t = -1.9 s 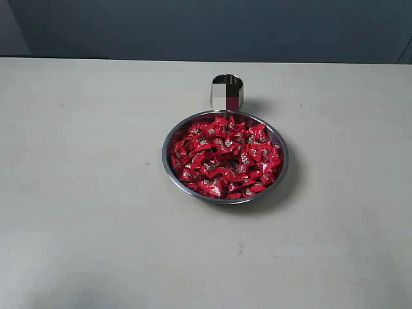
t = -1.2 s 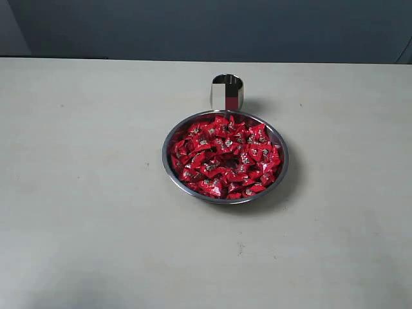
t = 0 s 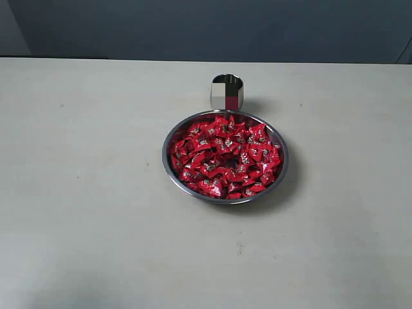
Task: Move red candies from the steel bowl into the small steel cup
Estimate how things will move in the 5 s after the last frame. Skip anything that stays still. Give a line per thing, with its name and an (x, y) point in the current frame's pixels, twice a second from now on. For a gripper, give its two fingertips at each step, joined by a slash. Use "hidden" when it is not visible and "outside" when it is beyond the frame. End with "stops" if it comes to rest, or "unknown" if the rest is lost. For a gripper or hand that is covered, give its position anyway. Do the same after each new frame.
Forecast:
red wrapped candy: (222, 147) (222, 147) (222, 147) (222, 147) (222, 146) (220, 132) (220, 101) (221, 71) (227, 76) (231, 81) hidden
robot's right gripper: outside outside (302, 115)/(315, 116) (224, 129)/(238, 125) (220, 141)/(239, 136) (224, 141)/(231, 140) (221, 111)/(229, 110) (213, 68)/(220, 67) (226, 67)/(233, 66) (223, 74)/(237, 72) (221, 83)/(237, 81)

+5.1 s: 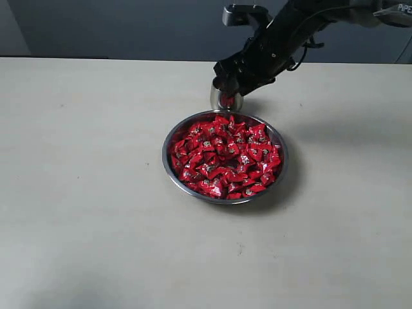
red wrapped candy: (220, 145) (220, 145) hidden hidden (231, 92) (229, 68) (225, 82) hidden hidden hidden hidden
robot's right gripper: (223, 92)/(239, 89) (207, 136)/(223, 132) (212, 152)/(223, 149) (222, 130)/(223, 129) (238, 83)/(238, 83) (227, 67)/(228, 67) (216, 76)/(229, 73) (217, 75)/(231, 73) (195, 130)/(209, 128) (196, 135)/(210, 132) (197, 148)/(211, 145)

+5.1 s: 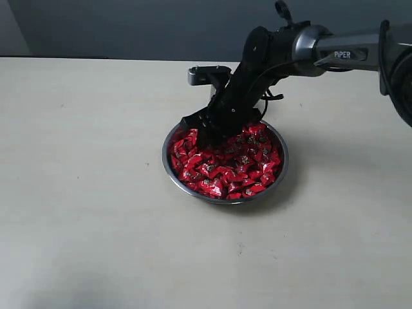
red wrapped candy: (209, 149) (212, 144) (217, 107) hidden hidden hidden hidden hidden hidden hidden hidden
robot's right gripper: (197, 146)/(211, 144) (206, 143)/(211, 142) (212, 117)/(212, 116) (235, 70)/(235, 70) (219, 77)/(235, 74) (216, 99)/(232, 97) (203, 123)/(219, 122) (193, 130)/(209, 128) (189, 128)/(205, 128) (196, 139)/(203, 139) (224, 71)/(232, 71)

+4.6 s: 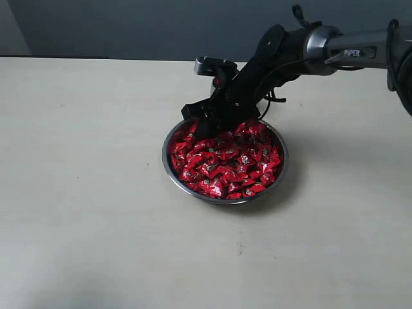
robot's right gripper: (196, 138)/(204, 137) (225, 63)/(233, 63) (221, 77)/(230, 76) (216, 63)/(235, 61) (216, 66)/(235, 64) (218, 53)/(238, 52) (240, 75)/(262, 71) (250, 98)/(272, 93) (255, 102)/(278, 98) (214, 133)/(236, 127) (184, 153)/(206, 147)

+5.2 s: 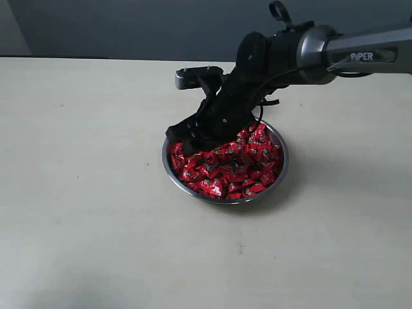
red wrapped candy: (194, 160) (189, 160) (191, 159) (192, 162) (203, 118) (213, 100) (223, 82) hidden hidden hidden hidden
red wrapped candy: (209, 169) (211, 171) (211, 171) (211, 171) (211, 171) (211, 171) (211, 171) (211, 171) (211, 171) (212, 171) (212, 153)
robot's right gripper: (182, 153)/(204, 148) (198, 161)/(199, 161) (190, 114)/(190, 114) (184, 155)/(202, 153) (207, 116)/(207, 116) (241, 65)/(242, 65) (223, 75)/(239, 76) (221, 73)/(241, 72) (202, 150)/(221, 146) (201, 166)/(220, 162) (214, 175)/(215, 174)

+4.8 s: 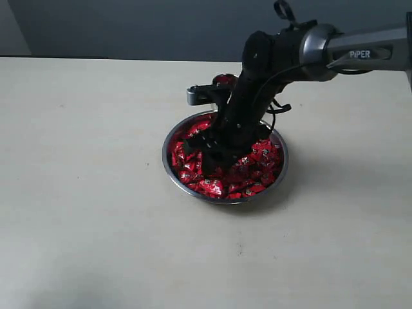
red wrapped candy: (213, 172) (210, 131) (212, 105) (219, 92) (223, 84) hidden hidden hidden hidden hidden hidden
robot's right gripper: (202, 173)/(220, 169) (210, 146)/(211, 146) (236, 71)/(236, 71) (232, 75)/(232, 75) (223, 76)/(240, 78) (232, 50)/(232, 50) (206, 36)/(206, 36) (211, 50)/(211, 50) (239, 77)/(239, 77) (230, 96)/(230, 96) (209, 144)/(209, 144)

